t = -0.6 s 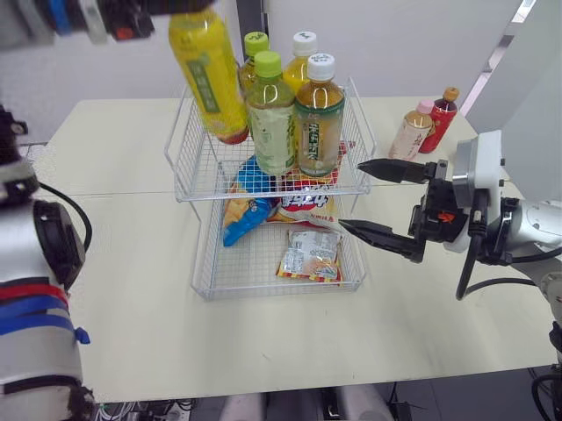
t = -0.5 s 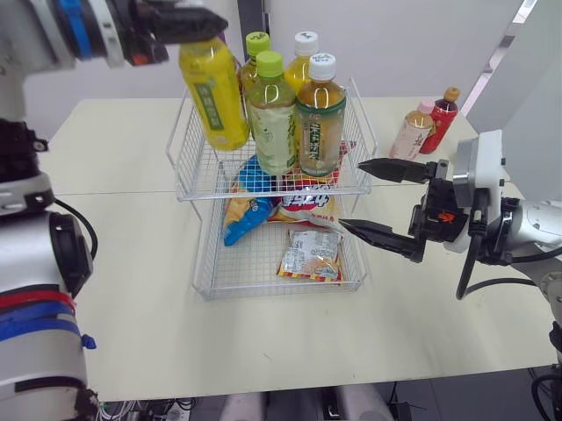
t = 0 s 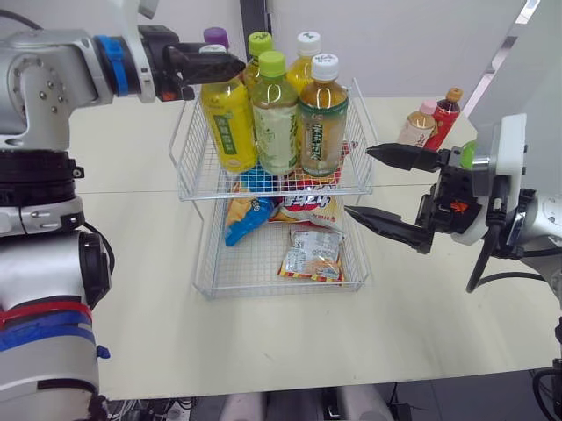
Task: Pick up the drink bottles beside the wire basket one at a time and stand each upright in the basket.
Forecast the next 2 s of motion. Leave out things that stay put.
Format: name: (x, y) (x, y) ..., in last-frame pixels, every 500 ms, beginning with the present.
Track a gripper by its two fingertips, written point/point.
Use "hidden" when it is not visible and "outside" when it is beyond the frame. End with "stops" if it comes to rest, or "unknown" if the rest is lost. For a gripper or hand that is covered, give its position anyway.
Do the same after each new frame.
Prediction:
left gripper: (246, 66)/(227, 47) (263, 56)/(228, 27) (220, 39)/(184, 10) (171, 114)/(149, 100) (122, 188)/(114, 191)
right gripper: (365, 151)/(343, 207) (365, 151)/(344, 207) (374, 144)/(350, 197) (414, 159)/(387, 201) (455, 175)/(424, 205)

